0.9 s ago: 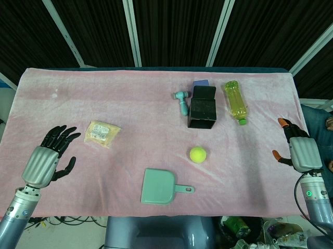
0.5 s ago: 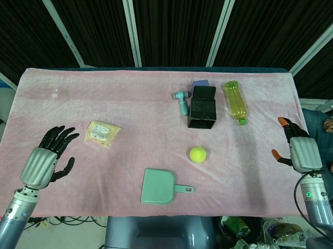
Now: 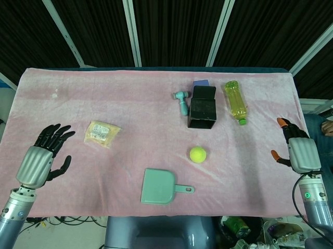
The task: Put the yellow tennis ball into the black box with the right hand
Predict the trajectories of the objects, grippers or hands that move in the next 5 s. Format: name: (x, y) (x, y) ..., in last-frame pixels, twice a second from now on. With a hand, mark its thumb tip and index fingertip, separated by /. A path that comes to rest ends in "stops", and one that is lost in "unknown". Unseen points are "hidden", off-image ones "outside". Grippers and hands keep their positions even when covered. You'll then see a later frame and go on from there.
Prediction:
yellow tennis ball: (198, 155) (198, 155) (198, 155) (198, 155) (198, 155) (198, 155) (198, 155) (198, 155) (198, 148) (200, 137) (202, 125)
left robot hand: (69, 156)/(75, 132) (59, 155)/(64, 131) (35, 163)/(37, 138) (34, 177)/(39, 154) (26, 175)/(29, 151) (25, 174)/(28, 151) (25, 173)/(27, 151) (24, 173)/(27, 150) (23, 173)/(25, 150) (22, 172)/(24, 149) (20, 172)/(22, 148)
right robot hand: (272, 151)/(278, 119) (274, 151)/(279, 118) (270, 167)/(275, 165) (269, 171)/(271, 180) (235, 174)/(238, 182) (210, 169)/(213, 177) (200, 169)/(202, 176) (195, 168)/(197, 176) (193, 160)/(195, 167) (194, 148)/(197, 155) (196, 135)/(198, 142)

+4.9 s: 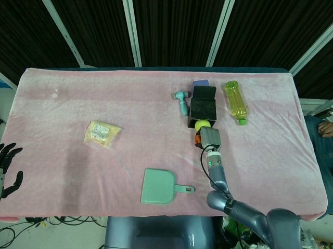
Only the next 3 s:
yellow tennis ball: (202, 126) (202, 121) (204, 118) stops
right robot hand: (196, 136)/(198, 143) (197, 132)/(199, 139) (198, 129)/(200, 136) (196, 129)/(198, 136) (197, 132)/(199, 139) (229, 158)/(232, 136) (255, 168)/(260, 134)

